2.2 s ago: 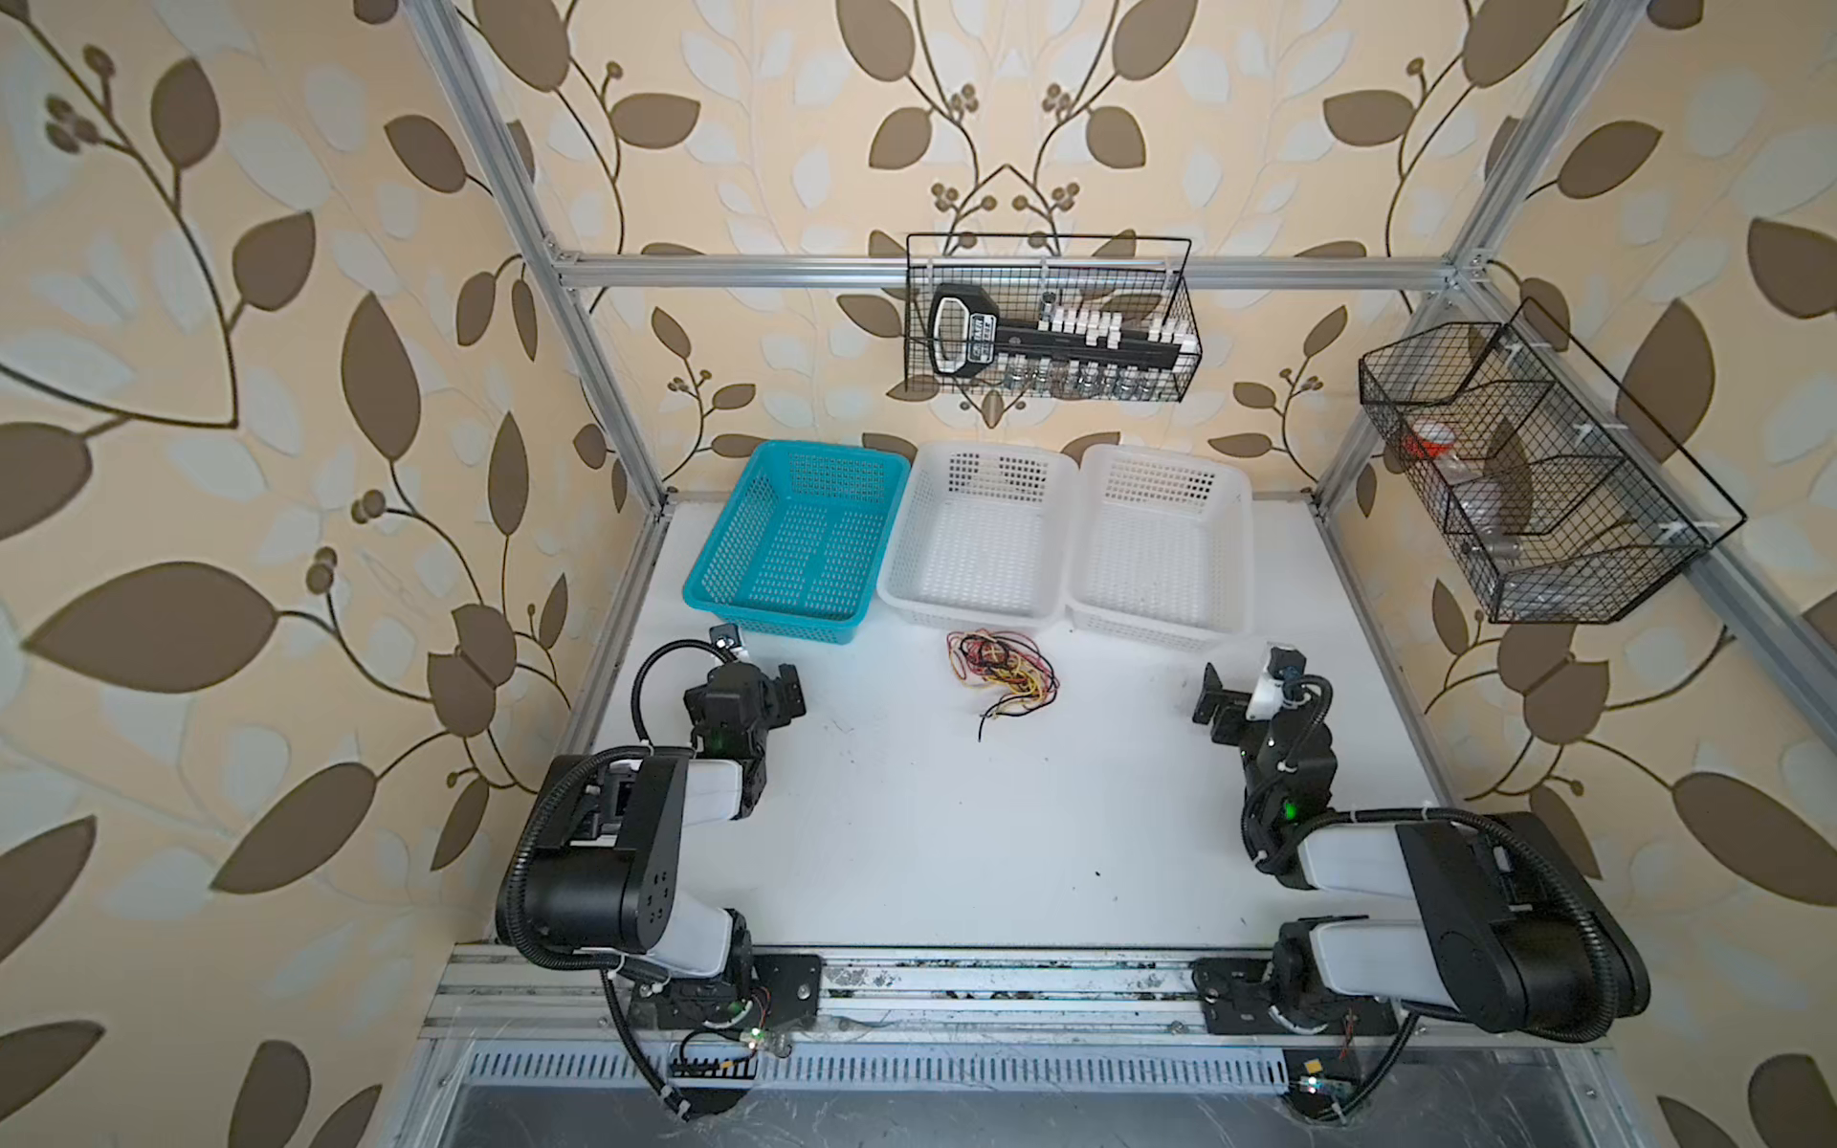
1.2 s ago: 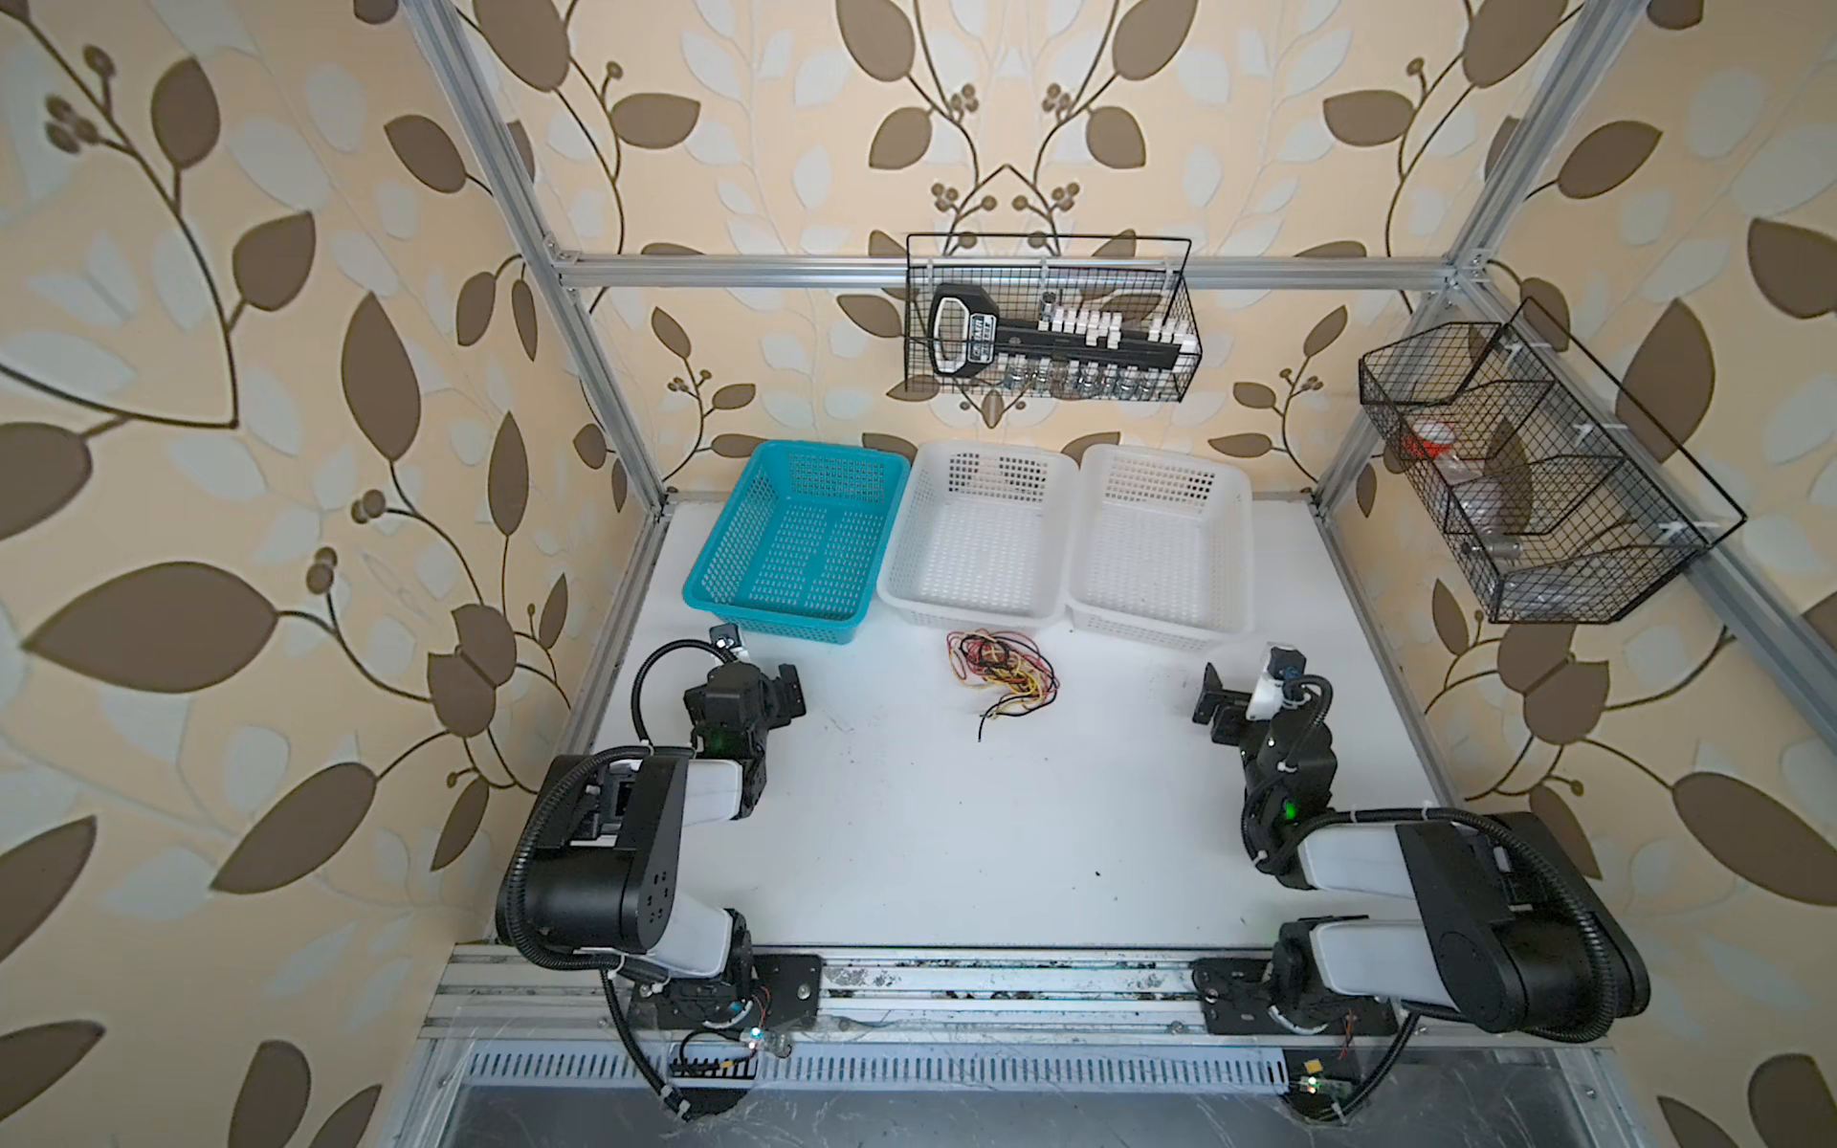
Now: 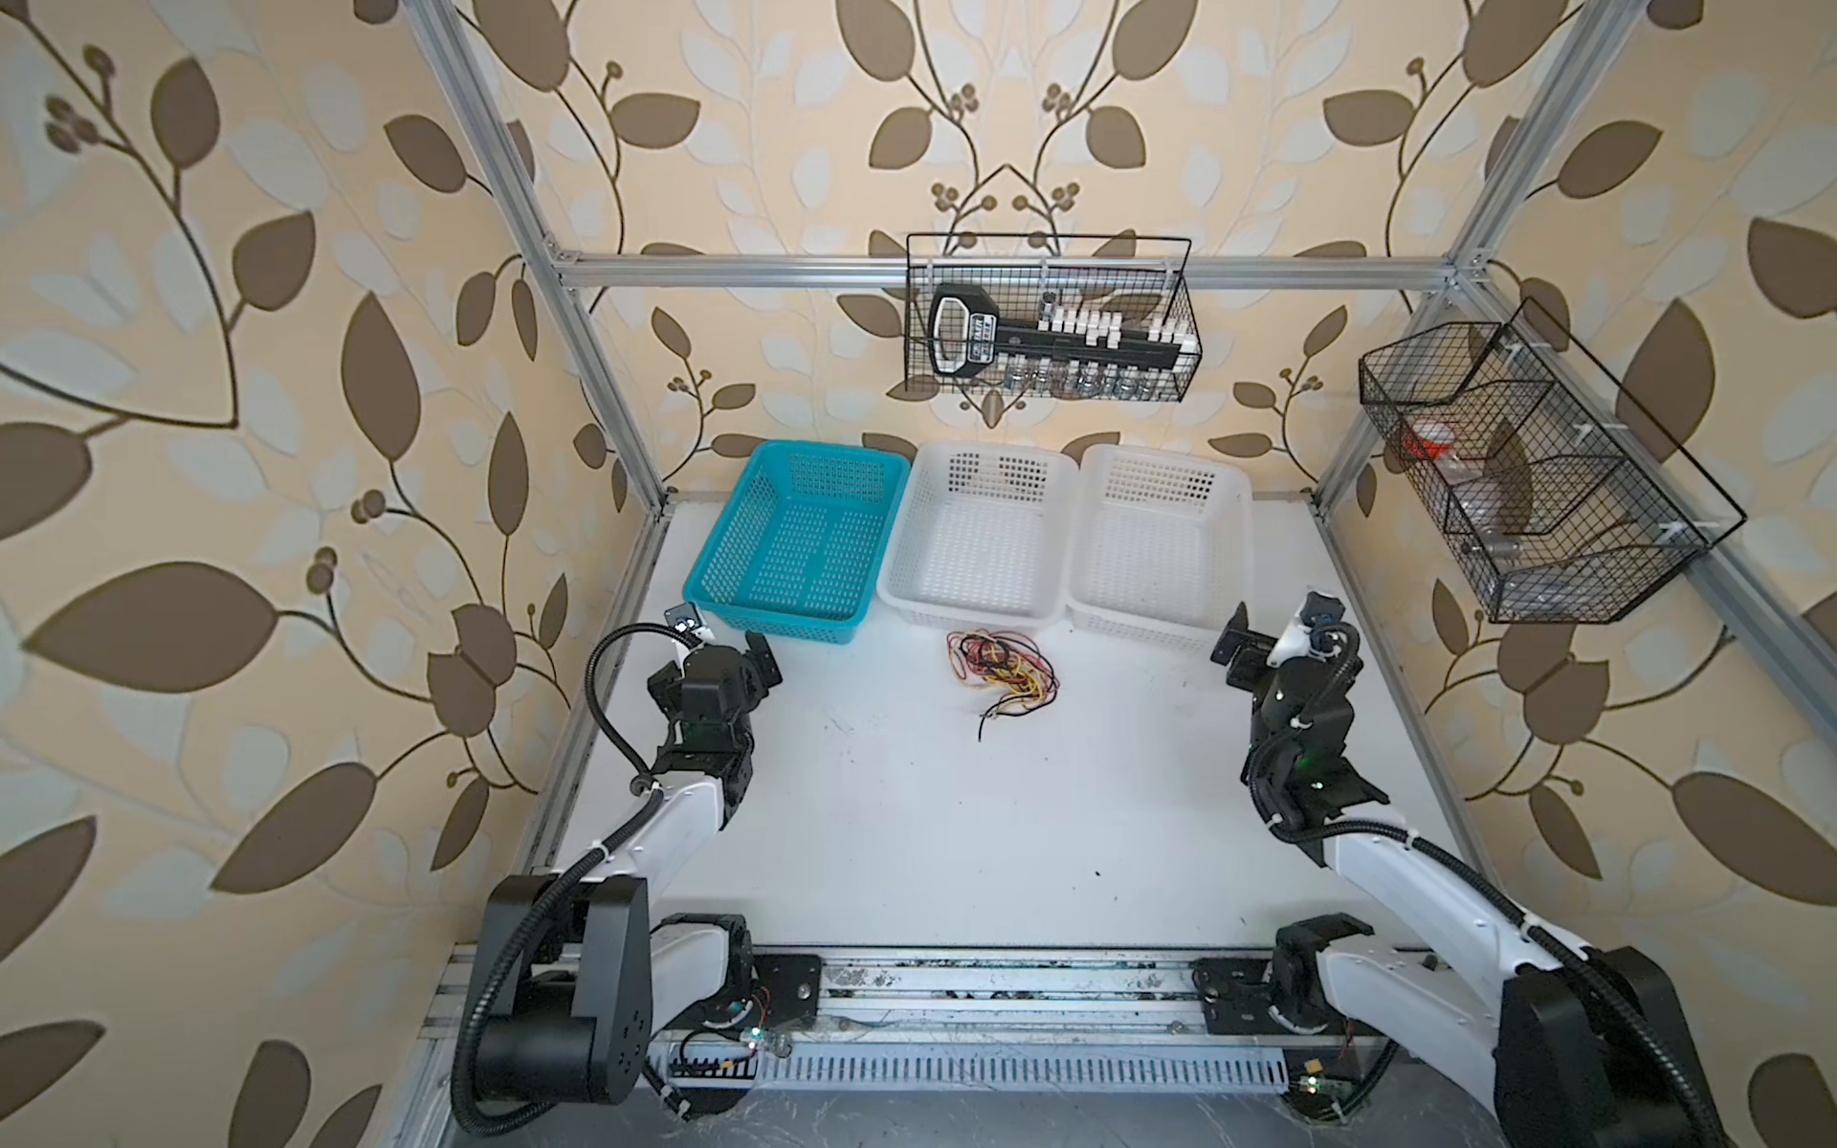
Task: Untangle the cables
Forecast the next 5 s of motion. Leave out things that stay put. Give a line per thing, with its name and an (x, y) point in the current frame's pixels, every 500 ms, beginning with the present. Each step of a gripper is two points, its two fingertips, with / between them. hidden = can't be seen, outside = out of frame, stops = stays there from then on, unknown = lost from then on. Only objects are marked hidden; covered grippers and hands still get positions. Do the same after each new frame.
left gripper: (672, 657)/(755, 631) (765, 667)/(818, 669) (859, 677)/(881, 706) (919, 682)/(922, 728) (928, 679)/(929, 725) stops
right gripper: (1240, 606)/(1326, 629) (1181, 650)/(1232, 646) (1123, 694)/(1138, 664) (1079, 716)/(1074, 671) (1057, 706)/(1053, 662) (1038, 697)/(1036, 655) (1037, 692)/(1034, 656) (1042, 683)/(1039, 653) (1052, 692)/(1049, 659) (1043, 677)/(1042, 654) (1035, 663)/(1035, 650)

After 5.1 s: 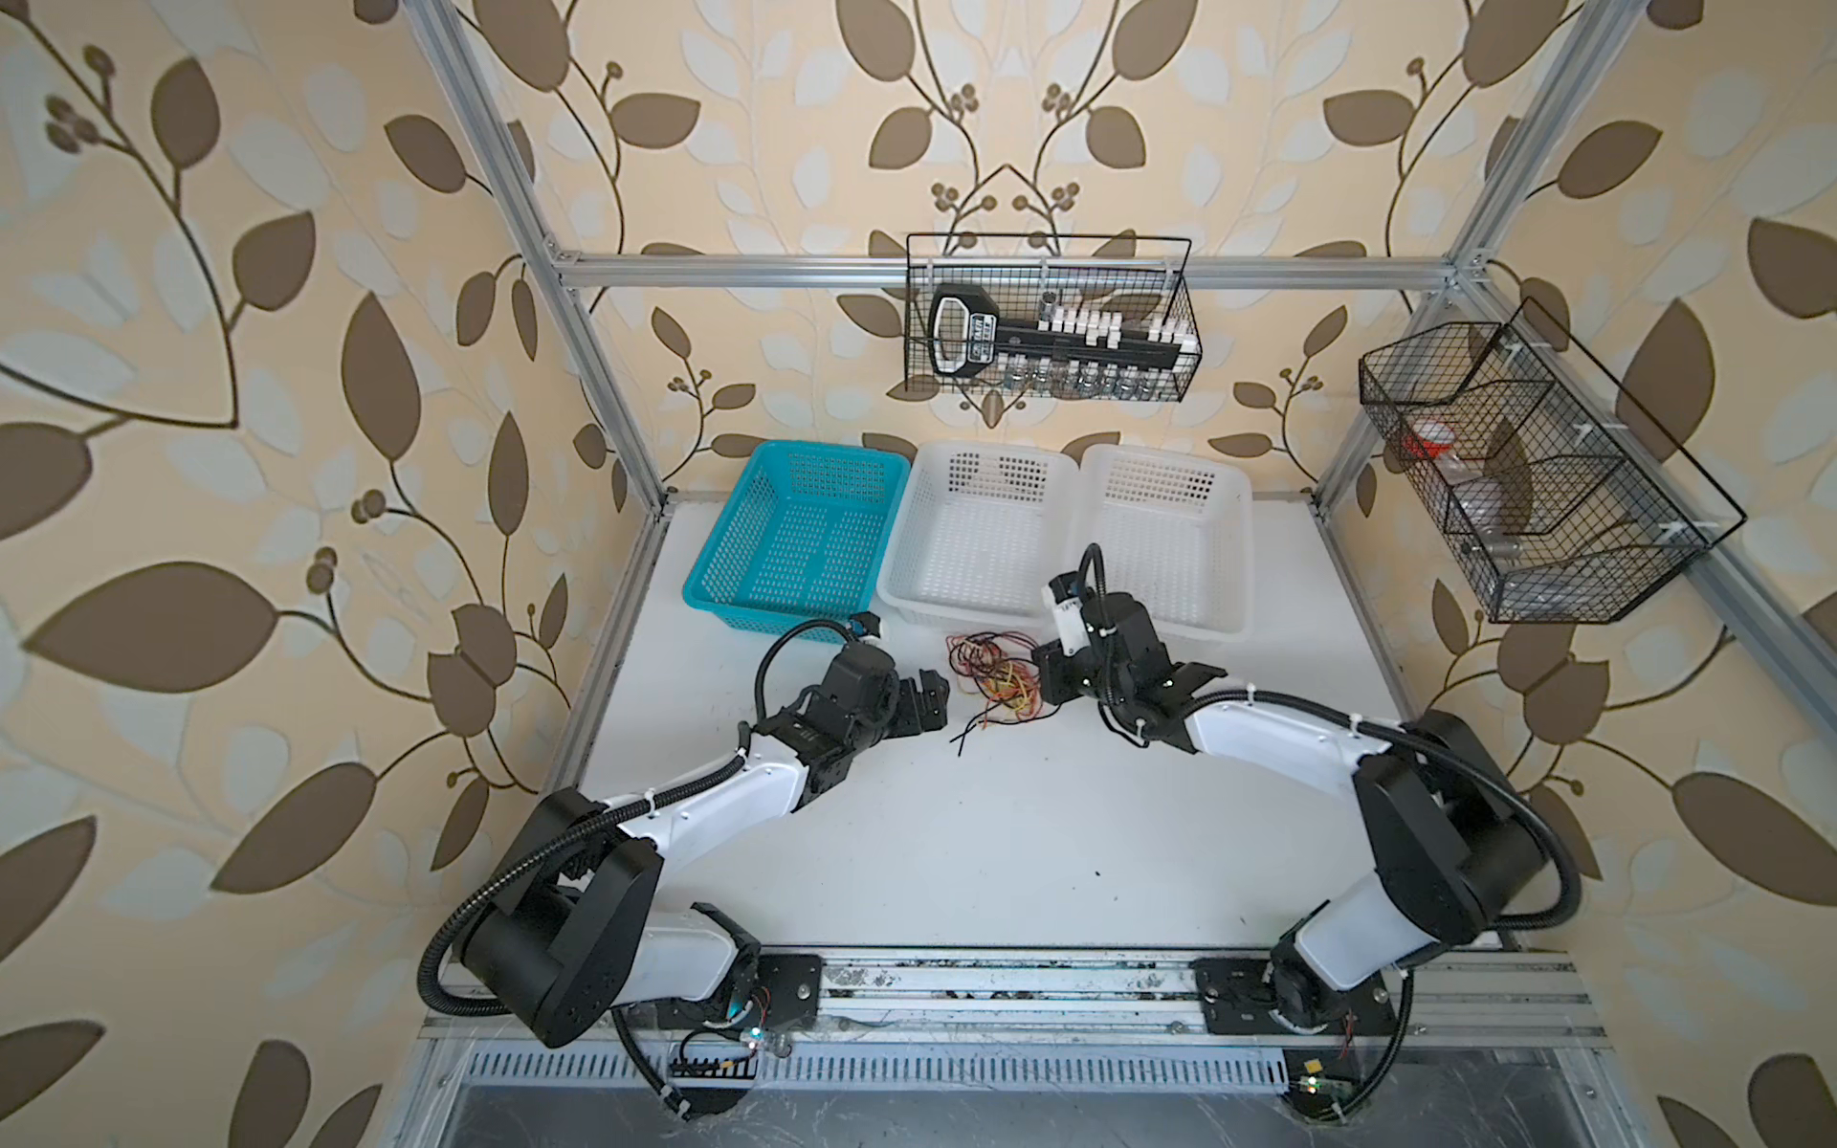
black cable: (1005, 686) (997, 692) (987, 701) (976, 712) (967, 712) (962, 710) (959, 709) (961, 713) (965, 728) (962, 714) (959, 700)
black cable: (999, 672) (997, 691) (994, 710) (987, 722) (980, 721) (977, 719) (976, 719) (977, 725) (972, 732) (968, 721) (967, 715)
red cable: (996, 674) (999, 697) (1000, 719) (993, 733) (984, 730) (980, 728) (980, 728) (983, 735) (980, 742) (975, 729) (975, 721)
yellow cable: (1007, 680) (1003, 703) (996, 724) (986, 736) (977, 735) (973, 732) (971, 731) (973, 739) (975, 754) (971, 743) (967, 735)
left gripper: (941, 677)/(941, 720) (951, 666)/(943, 712) (963, 660)/(948, 709) (975, 664)/(957, 716) (972, 654)/(957, 695) (970, 649)/(960, 673) (970, 646)/(964, 657) (970, 646)/(964, 657) (970, 646)/(964, 657) (965, 623)/(961, 635) (963, 608)/(960, 620)
right gripper: (1033, 660)/(1033, 649) (1014, 654)/(1014, 642) (996, 651)/(996, 639) (984, 659)/(984, 647) (974, 662)/(974, 651) (979, 663)/(987, 646) (987, 665)/(1006, 642) (992, 677)/(1015, 656) (989, 691)/(1000, 676) (1006, 695)/(1015, 680) (1009, 684)/(1029, 667)

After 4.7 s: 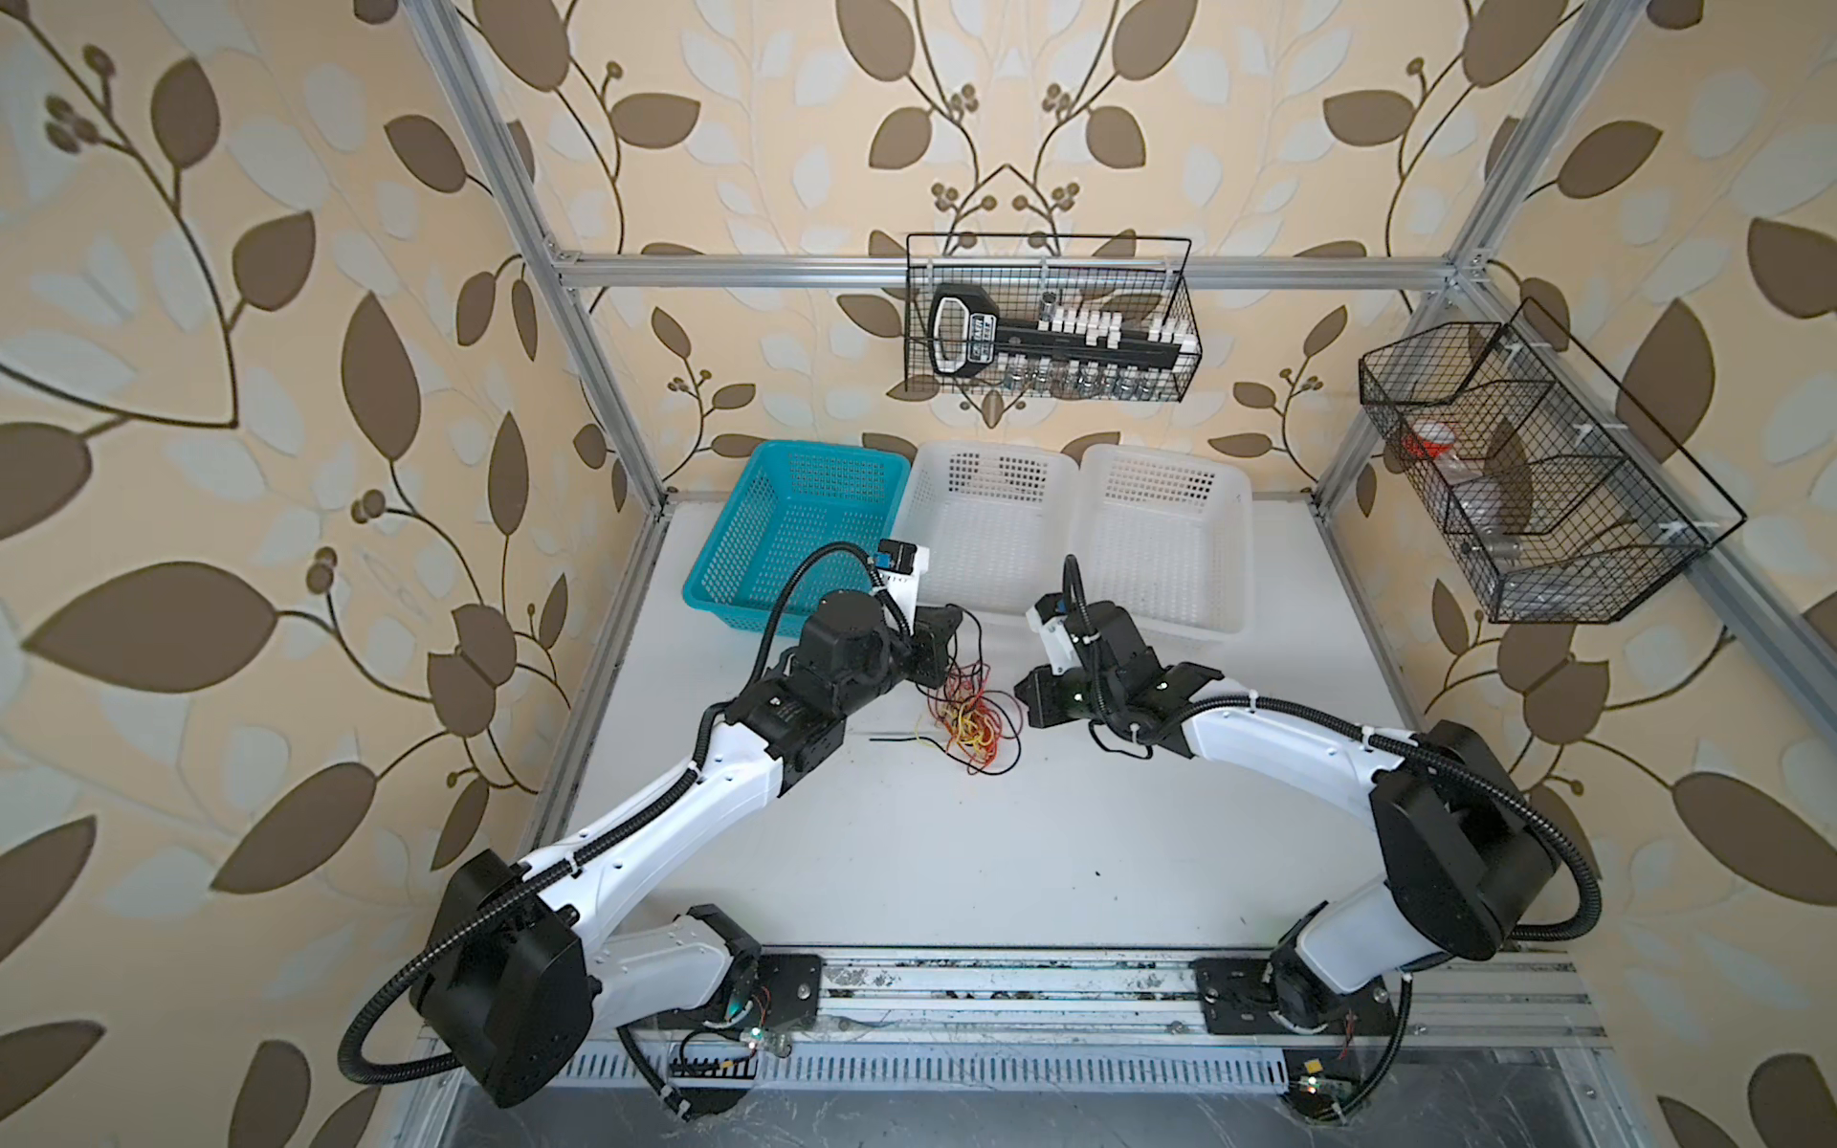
black cable: (959, 700) (959, 700) (955, 702) (952, 710) (952, 716) (958, 692) (947, 653) (937, 654) (967, 660) stops
black cable: (967, 712) (967, 717) (964, 721) (961, 725) (962, 732) (981, 728) (1005, 708) stops
red cable: (973, 717) (976, 723) (972, 727) (969, 733) (970, 738) (986, 726) (1016, 702) stops
yellow cable: (967, 732) (967, 738) (964, 739) (961, 745) (963, 751) (978, 741) (996, 711) (1006, 697) stops
left gripper: (961, 608)/(959, 620) (964, 608)/(961, 620) (965, 610)/(962, 621) (968, 614)/(965, 626) (968, 615)/(965, 627) (939, 596)/(936, 608) (873, 559)/(872, 570) (858, 552)/(859, 564) (930, 563)/(927, 574) (952, 560)/(950, 571) (947, 572)/(942, 591)
right gripper: (1016, 695)/(1028, 677) (1005, 677)/(1030, 660) (983, 681)/(1005, 661) (978, 690)/(991, 671) (983, 704)/(989, 691) (1021, 711)/(1022, 700) (1082, 715)/(1082, 703) (1092, 703)/(1100, 690) (1045, 674)/(1074, 657) (957, 681)/(996, 651) (943, 633)/(972, 610)

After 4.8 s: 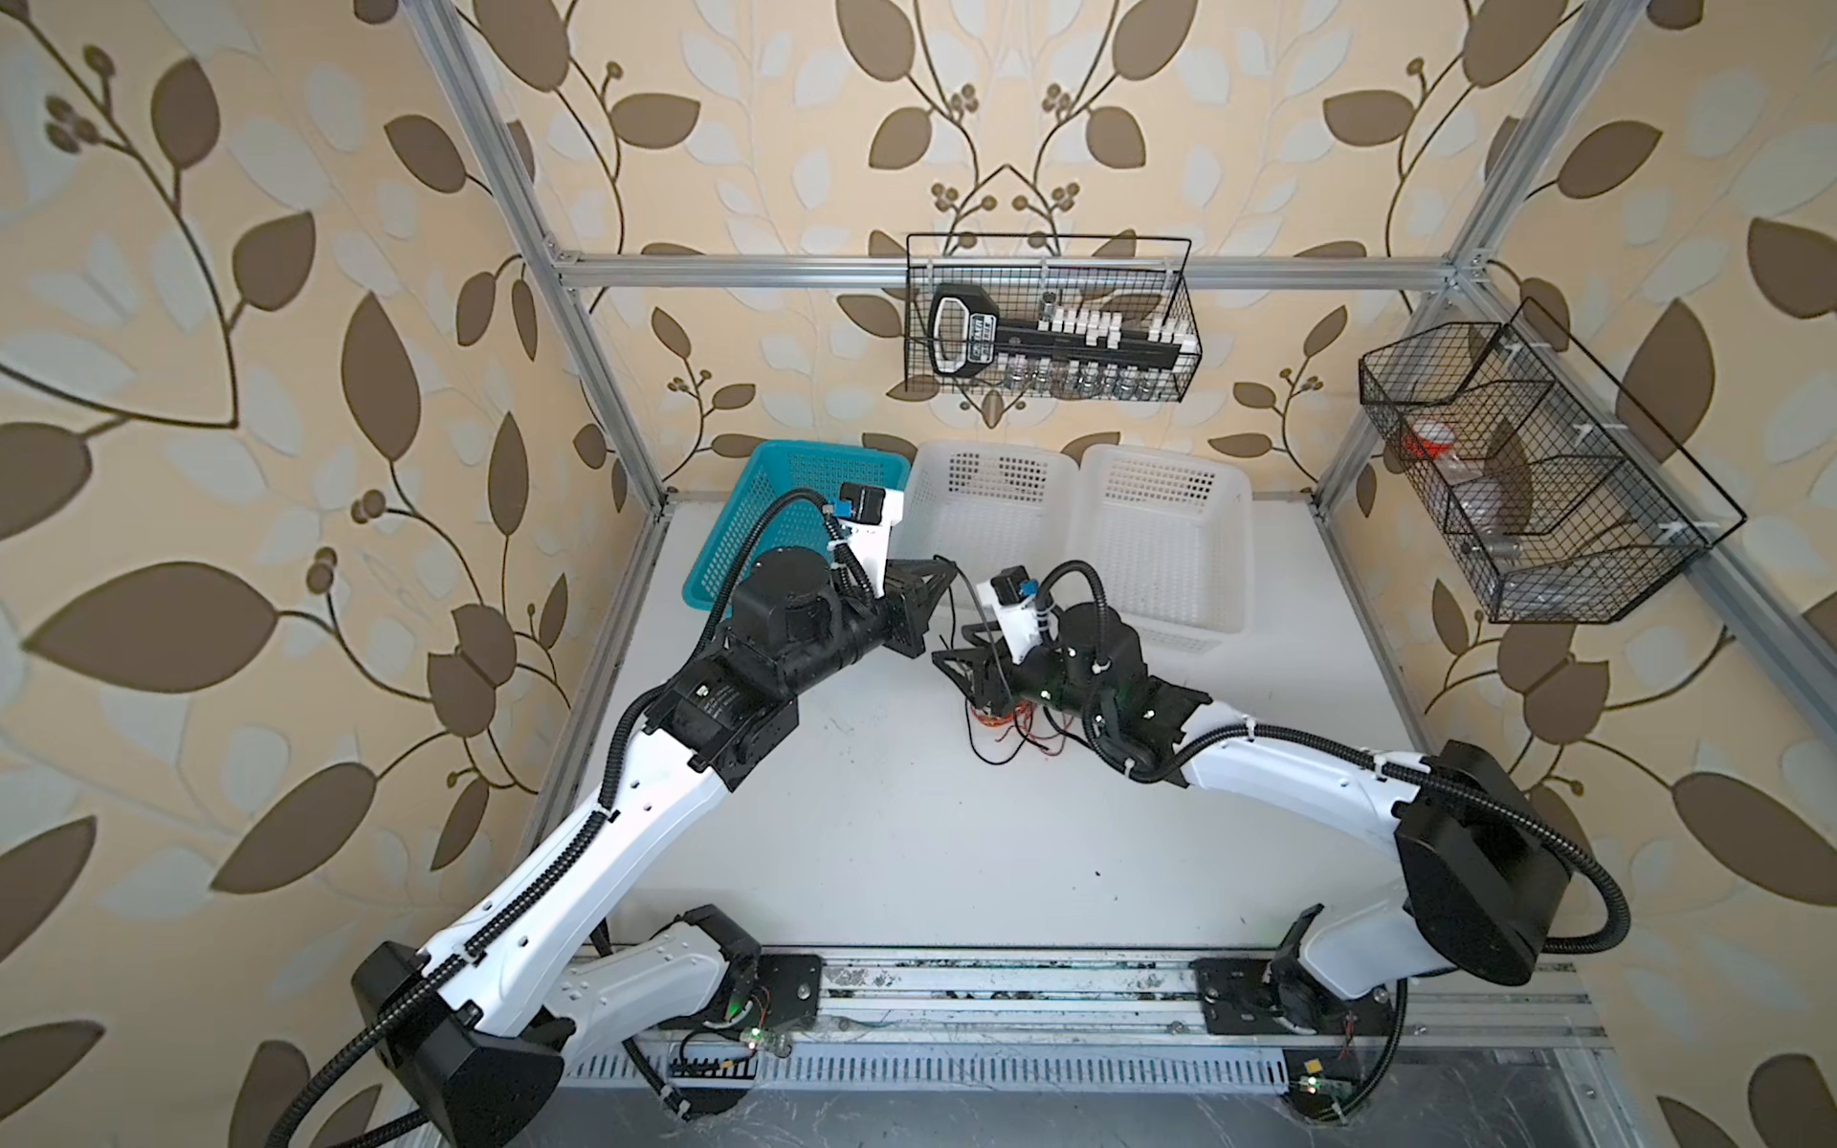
black cable: (976, 657) (976, 651) (1009, 602) (1087, 547) (1165, 545) (1142, 542) (1162, 585) (1162, 605) stops
black cable: (1007, 706) (1007, 706) (983, 718) (967, 726) stops
yellow cable: (1007, 703) (1007, 699) (983, 711) (967, 720) stops
left gripper: (956, 560)/(953, 571) (933, 590)/(926, 620) (943, 622)/(931, 671) (958, 639)/(945, 695) (961, 646)/(950, 700) (967, 651)/(953, 703) (967, 654)/(953, 706) (966, 660)/(953, 710) stops
right gripper: (933, 657)/(970, 629) (959, 596)/(974, 581) (1011, 513)/(1017, 504) (1103, 472)/(1109, 465) (1160, 474)/(1165, 468) (1145, 505)/(1151, 497) (1154, 568)/(1160, 560) (1177, 570)/(1185, 544) (1165, 577)/(1170, 538) (1107, 607)/(1118, 573) (1075, 639)/(1105, 615)

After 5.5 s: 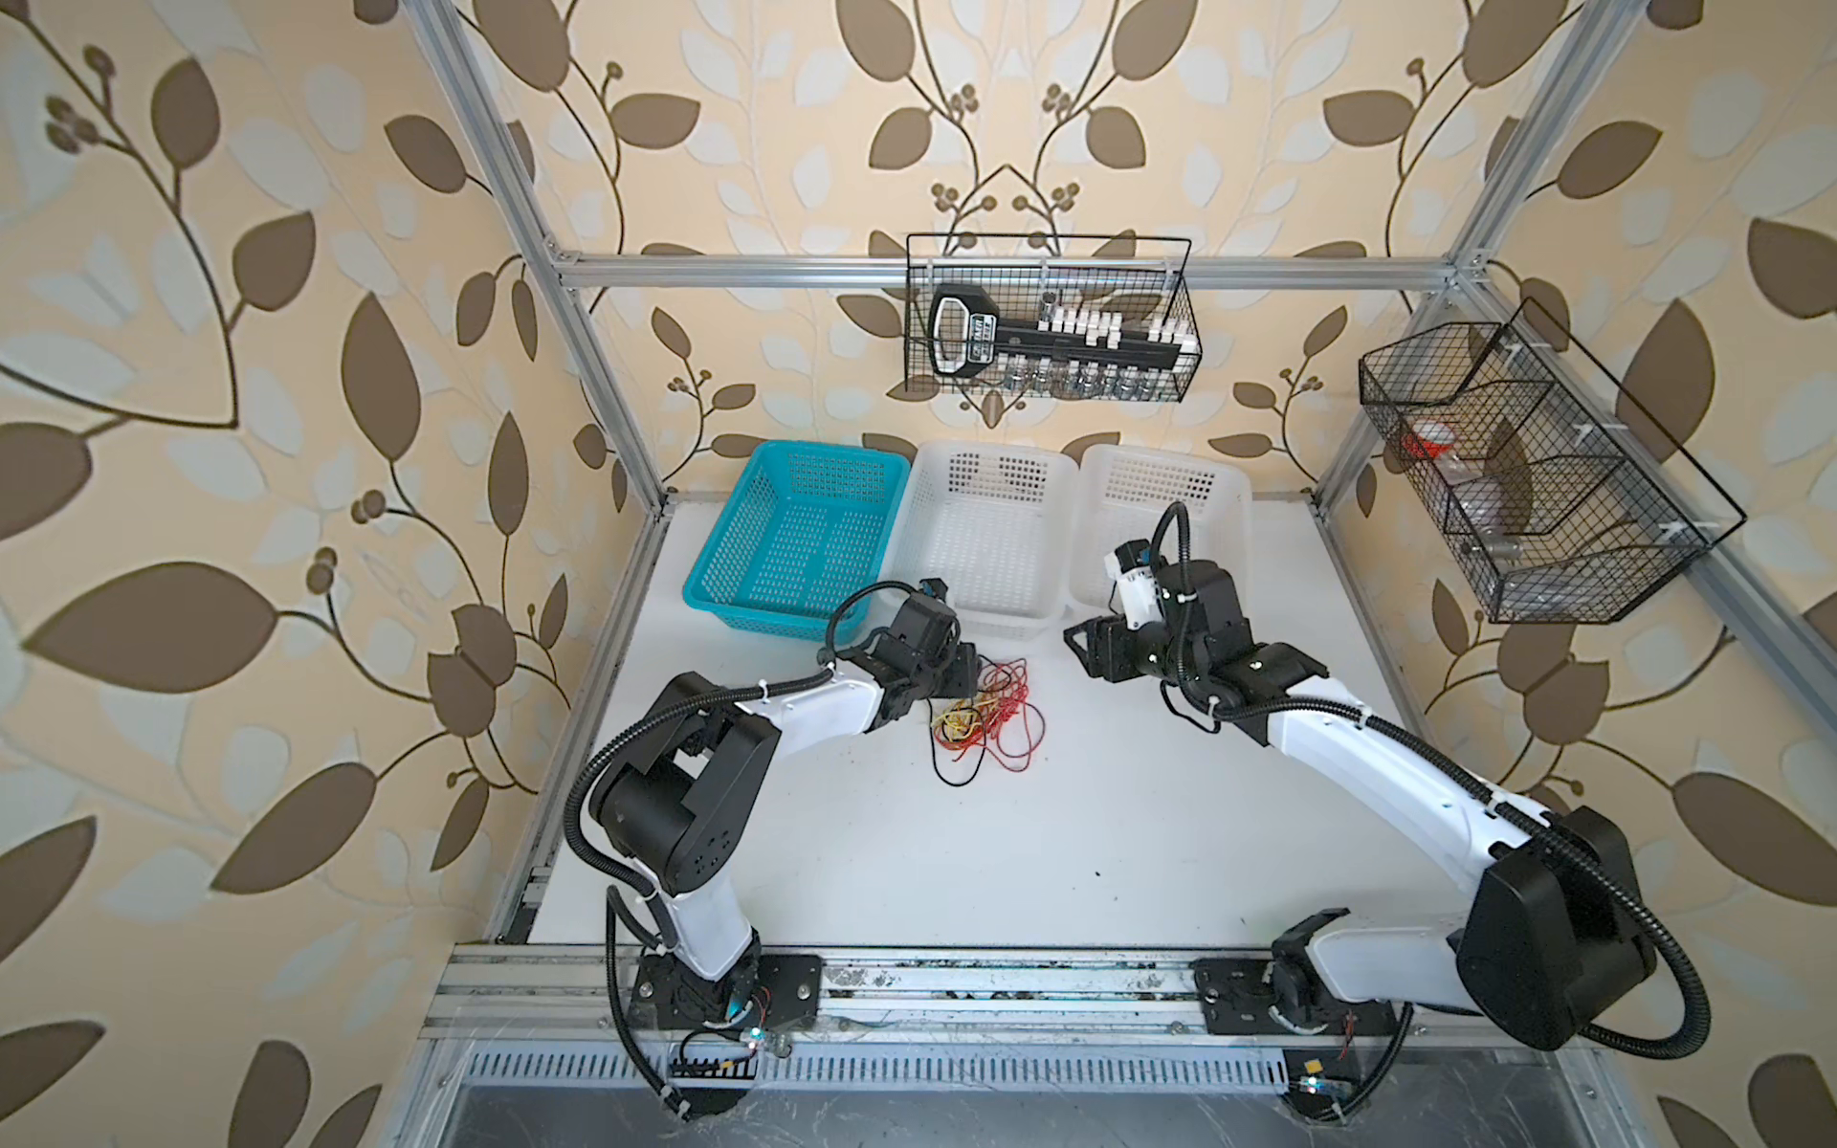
black cable: (967, 723) (967, 723) (967, 691) (972, 687) (974, 684) (971, 679) (962, 668) (934, 648) (912, 638) (897, 626) (920, 634)
red cable: (999, 712) (999, 712) (980, 717) (982, 725) (983, 730) (986, 718) (1002, 711) (1032, 715) (1079, 721) (1099, 719) (1094, 723)
yellow cable: (964, 720) (964, 720) (956, 704) (965, 702) (974, 698) (983, 687) (994, 688) (1011, 705) (1048, 711) (1072, 701) (1064, 712)
left gripper: (976, 657)/(970, 695) (978, 668)/(976, 684) (987, 631)/(984, 643) (998, 625)/(995, 637) (1008, 623)/(1005, 634) (1004, 623)/(1001, 634) (961, 617)/(959, 628) (896, 611)/(897, 622) (855, 611)/(858, 622) (827, 589)/(830, 601) (858, 575)/(858, 586)
right gripper: (1065, 637)/(1099, 617) (1059, 648)/(1091, 625) (1038, 675)/(1069, 652) (1012, 691)/(1043, 667) (988, 704)/(1019, 679) (992, 702)/(1012, 686) (1021, 702)/(1027, 693) (1063, 716)/(1064, 704) (1105, 727)/(1105, 716) (1122, 729)/(1122, 717) (1090, 719)/(1100, 705)

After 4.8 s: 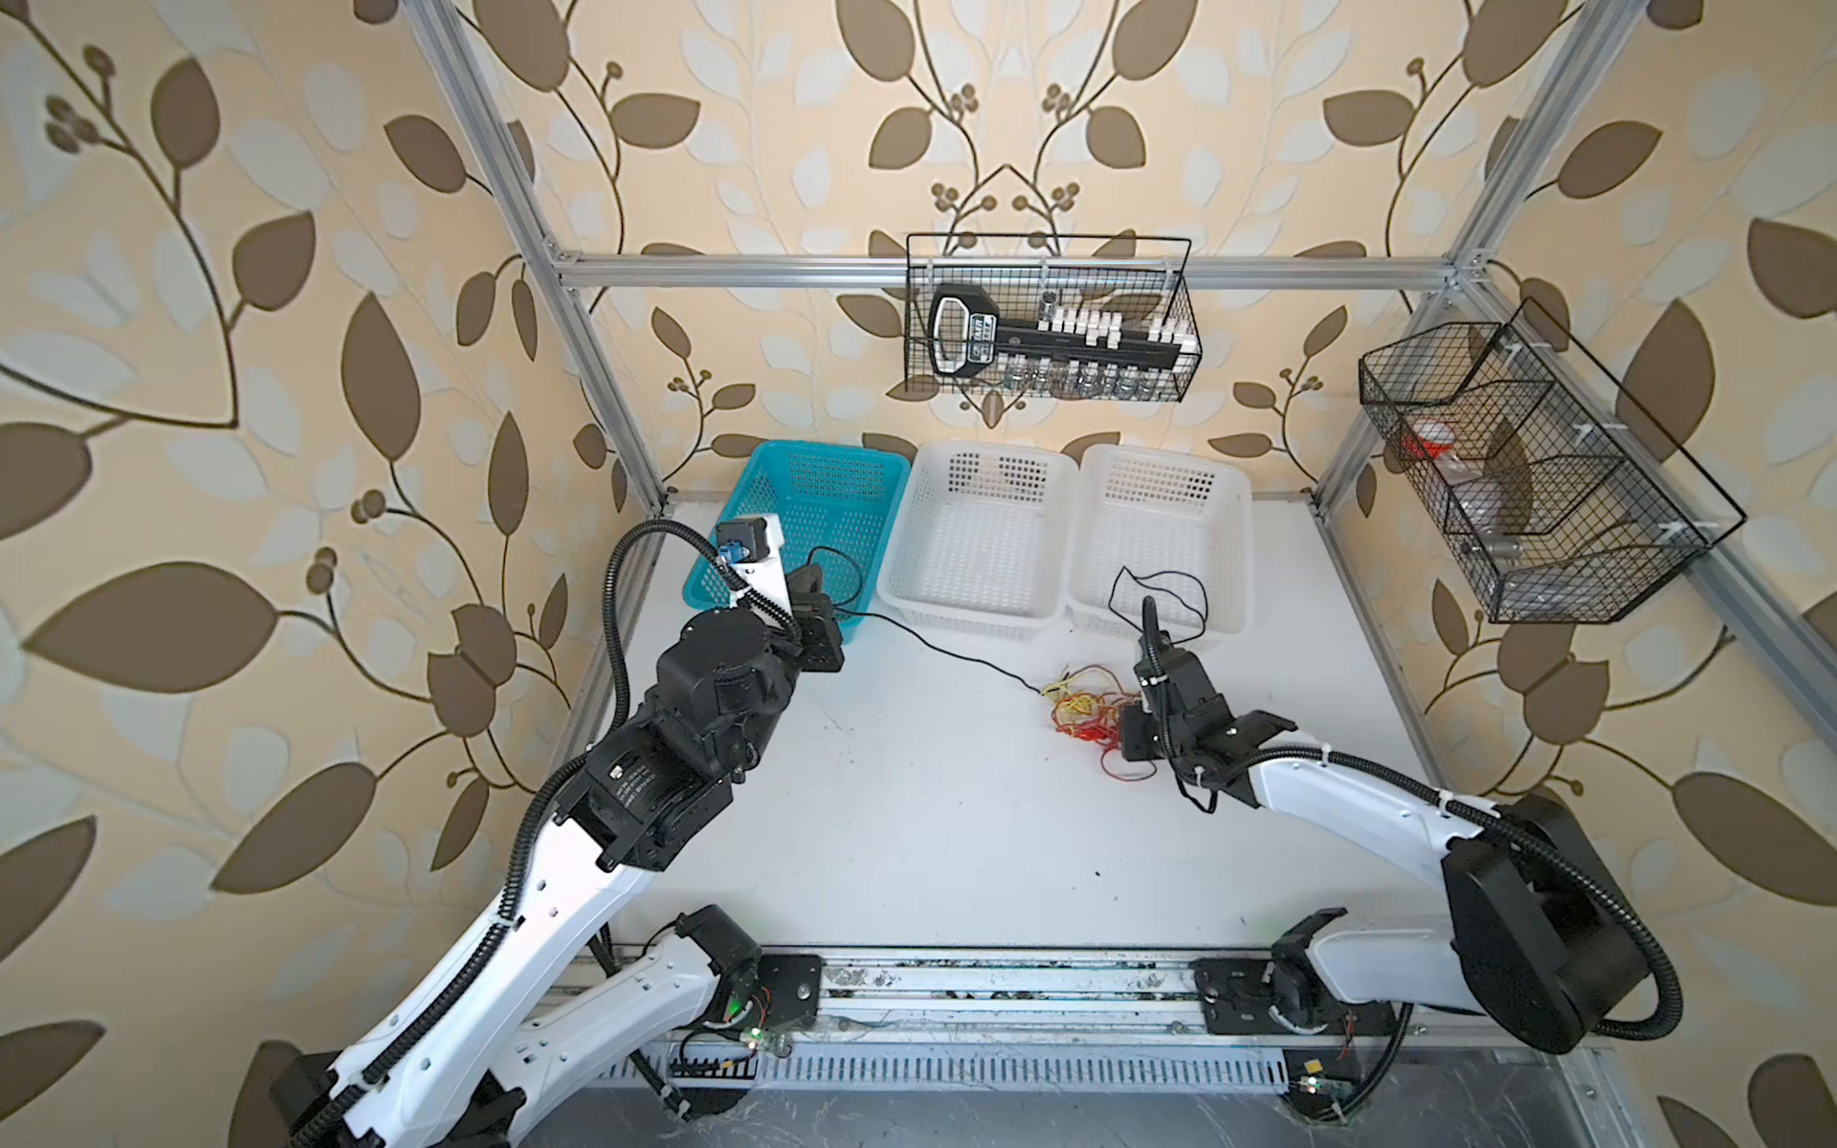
black cable: (890, 617) (964, 660) (977, 659) (978, 654) (983, 631) (1035, 564) (1112, 516) (1140, 506) (1149, 503) (1144, 530) (1133, 557)
left gripper: (809, 565)/(812, 577) (930, 588)/(927, 600) (952, 596)/(949, 608) (952, 595)/(948, 610) (940, 603)/(929, 636) (963, 619)/(942, 679) (972, 625)/(952, 685) (973, 627)/(953, 687) (973, 628)/(953, 688) (977, 638)/(959, 695) (983, 654)/(968, 704)
right gripper: (1122, 729)/(1122, 717) (1042, 703)/(1068, 686) (977, 686)/(1015, 659) (959, 657)/(986, 639) (987, 593)/(993, 584) (1069, 506)/(1074, 497) (1160, 457)/(1166, 445) (1189, 447)/(1195, 435) (1196, 455)/(1201, 443) (1184, 501)/(1188, 489) (1166, 552)/(1169, 538)

